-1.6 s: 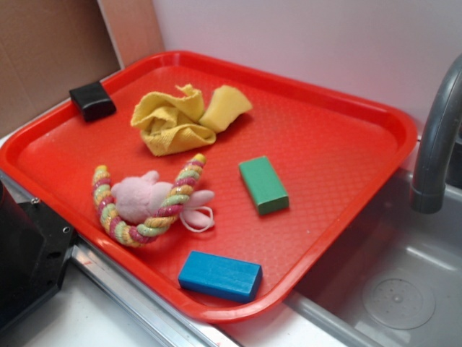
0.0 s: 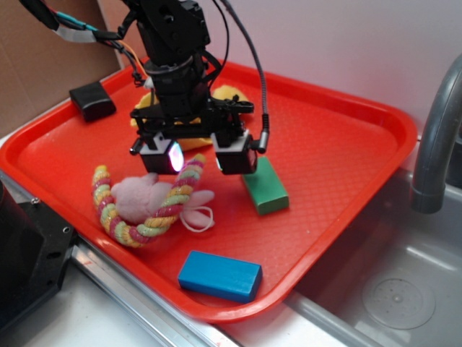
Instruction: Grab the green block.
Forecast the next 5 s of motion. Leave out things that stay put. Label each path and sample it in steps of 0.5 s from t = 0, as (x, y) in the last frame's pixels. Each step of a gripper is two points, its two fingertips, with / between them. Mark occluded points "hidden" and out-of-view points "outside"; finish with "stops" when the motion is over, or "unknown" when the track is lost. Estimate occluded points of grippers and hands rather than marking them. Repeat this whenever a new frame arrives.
green block: (263, 185) (263, 185) (263, 185) (265, 184) (270, 181) (241, 183) (233, 185) (234, 155) (205, 19) (201, 19) (199, 19)
multicolored twisted rope: (147, 206) (147, 206) (147, 206) (147, 206) (147, 206) (141, 212) stops
robot gripper: (175, 166)/(221, 166) (158, 142)/(206, 137) (199, 134)/(248, 129) (229, 160)/(278, 159) (249, 168)/(297, 168) (214, 182)/(259, 186) (212, 181)/(251, 188) (224, 145)/(252, 156) (199, 12)/(220, 16) (195, 11)/(216, 17) (193, 10)/(213, 18)

